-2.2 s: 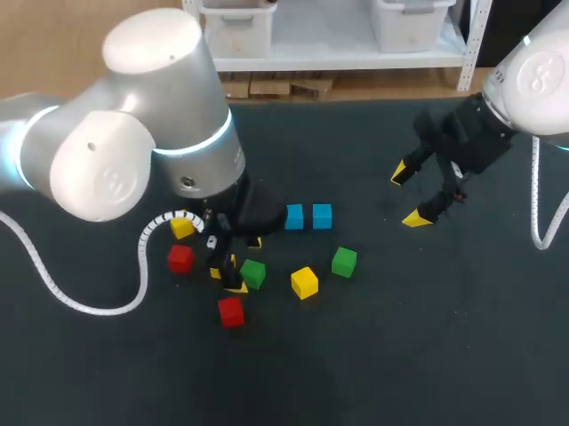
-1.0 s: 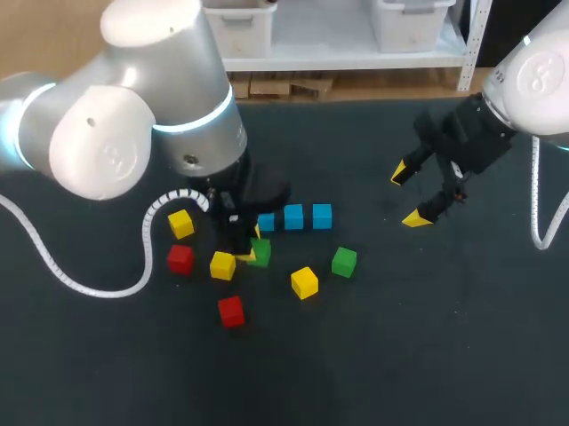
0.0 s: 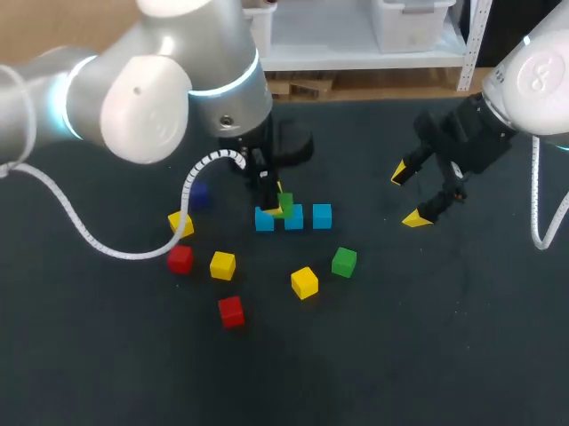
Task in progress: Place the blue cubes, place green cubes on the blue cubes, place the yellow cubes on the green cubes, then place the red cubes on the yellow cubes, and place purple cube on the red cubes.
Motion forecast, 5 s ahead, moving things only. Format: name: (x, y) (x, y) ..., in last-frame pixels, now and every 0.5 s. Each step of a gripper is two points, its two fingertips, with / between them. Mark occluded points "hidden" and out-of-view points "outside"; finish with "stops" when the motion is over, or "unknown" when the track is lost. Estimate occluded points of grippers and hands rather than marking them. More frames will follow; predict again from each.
robot's left gripper: (276, 195)/(276, 210) (273, 195)/(273, 209) (272, 198)/(272, 211) (272, 196)/(272, 209) (272, 196)/(272, 209) (272, 196)/(272, 209) (272, 195)/(272, 210) (272, 194)/(272, 210) (273, 193)/(273, 208) (274, 194)/(273, 209) (274, 172)/(273, 211)

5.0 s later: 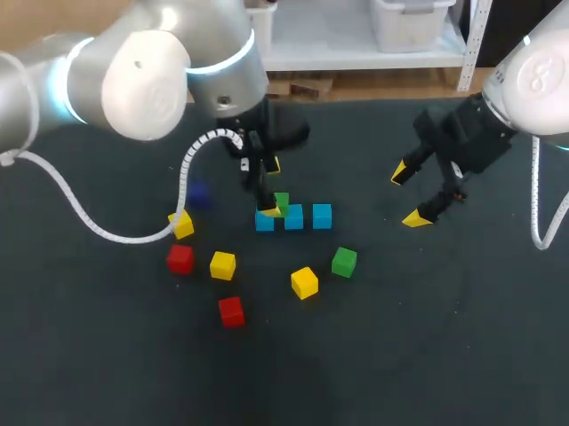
green cube: (344, 263) (344, 263) (344, 263) (344, 263) (344, 263) (344, 263) (344, 263) (344, 263) (343, 263) (342, 259) (341, 245)
robot's left gripper: (274, 172)/(273, 211) (252, 173)/(246, 217) (229, 179)/(218, 224) (195, 177)/(184, 225) stops
robot's right gripper: (407, 222)/(397, 183) (407, 222)/(397, 183) (407, 222)/(397, 183) (407, 222)/(397, 183) (403, 238)/(384, 196) (392, 254)/(353, 217) (380, 263)/(328, 242) (364, 260)/(326, 250) (354, 263)/(330, 255) (354, 264)/(336, 257) (351, 245)/(337, 236)

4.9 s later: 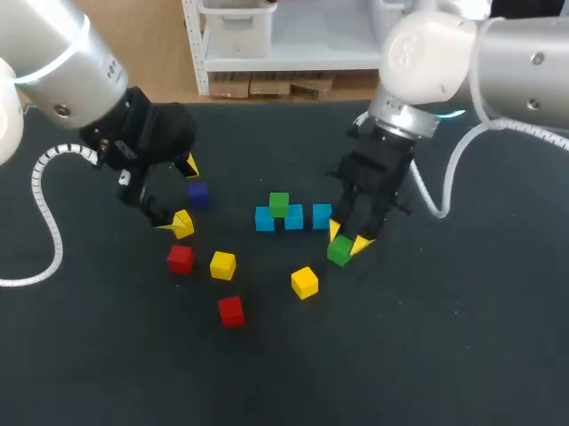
green cube: (340, 250) (344, 222) (330, 212) (318, 205) (310, 199) stops
robot's right gripper: (350, 252)/(335, 243) (352, 227)/(344, 215) (337, 218)/(333, 204) (324, 211)/(321, 197) (314, 207)/(313, 194) stops

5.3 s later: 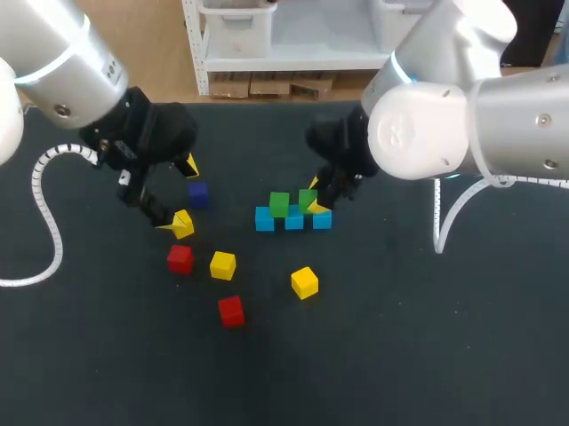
robot's left gripper: (192, 176)/(180, 224) (192, 176)/(180, 224) (192, 176)/(180, 224) (192, 176)/(180, 224) (192, 176)/(180, 224) (192, 176)/(180, 224) (193, 176)/(180, 224) (208, 203)/(193, 251) (212, 231)/(198, 279) (224, 240)/(208, 286) (224, 245)/(210, 278)
robot's right gripper: (313, 209)/(313, 196) (315, 220)/(314, 183) (334, 208)/(332, 171) (368, 214)/(366, 176) (396, 220)/(391, 181) stops

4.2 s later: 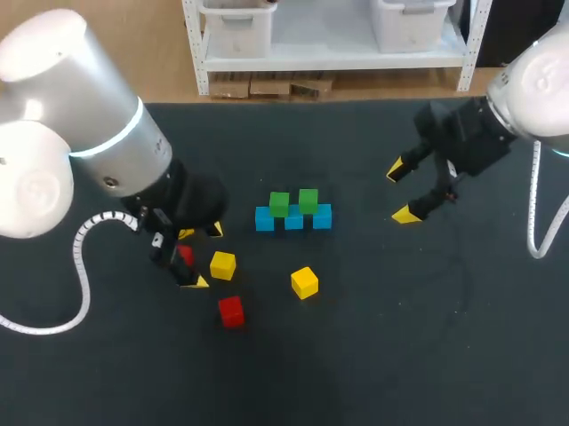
yellow cube: (222, 265) (222, 265) (223, 265) (225, 258) (235, 223) (261, 198) (290, 189) stops
robot's left gripper: (216, 236)/(202, 283) (226, 239)/(208, 285) (223, 251)/(214, 272) (223, 252)/(217, 267) (227, 207)/(224, 223) (258, 186)/(255, 202) (288, 176)/(286, 192) (294, 175)/(292, 189) (293, 173)/(292, 187) (291, 177)/(290, 191) (290, 178)/(289, 191)

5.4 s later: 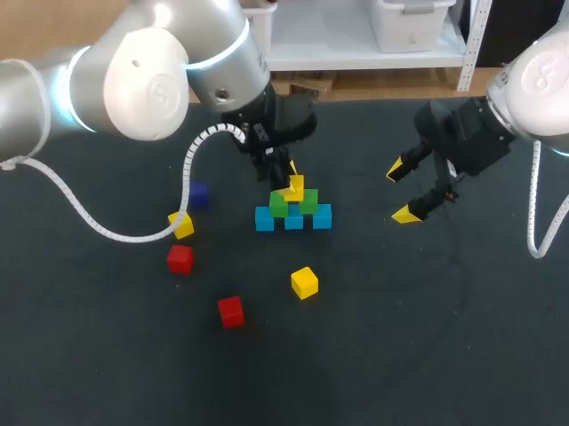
robot's left gripper: (291, 177)/(290, 190) (291, 177)/(290, 191) (292, 178)/(291, 191) (292, 178)/(290, 191) (291, 179)/(290, 192) (292, 178)/(291, 192) (293, 169)/(290, 201) (276, 147)/(272, 189) (216, 162)/(221, 203) (186, 187)/(195, 227) (179, 193)/(190, 231)

